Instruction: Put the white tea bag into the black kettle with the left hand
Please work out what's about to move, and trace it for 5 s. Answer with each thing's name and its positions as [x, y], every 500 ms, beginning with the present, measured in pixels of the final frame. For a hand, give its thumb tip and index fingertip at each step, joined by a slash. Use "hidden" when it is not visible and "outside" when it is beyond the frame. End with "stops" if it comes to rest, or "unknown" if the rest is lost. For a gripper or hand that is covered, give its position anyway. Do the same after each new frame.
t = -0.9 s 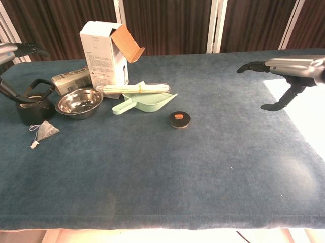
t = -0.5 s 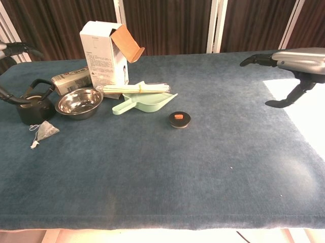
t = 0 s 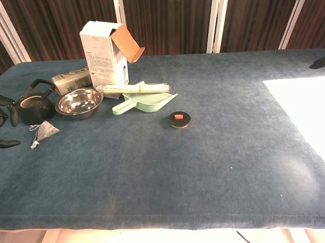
white tea bag: [47, 131] [47, 131] [47, 131] [47, 131] [47, 131] [47, 131] [47, 131] [47, 131] [43, 104] [32, 89] [30, 91]
left robot hand: [21, 142]/[15, 126] [32, 148]/[35, 127] [40, 147]/[41, 133] [41, 148]/[42, 136] [39, 145]/[40, 138] [33, 144]/[35, 141] [32, 140]/[36, 141] [25, 116]/[28, 114] outside outside outside

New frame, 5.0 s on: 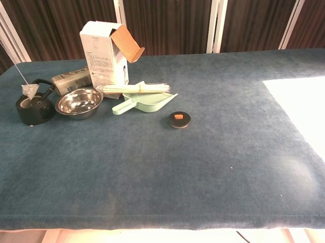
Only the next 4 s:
left robot hand: outside [4, 55]/[5, 51] outside outside outside outside outside [0, 124]/[8, 109] outside

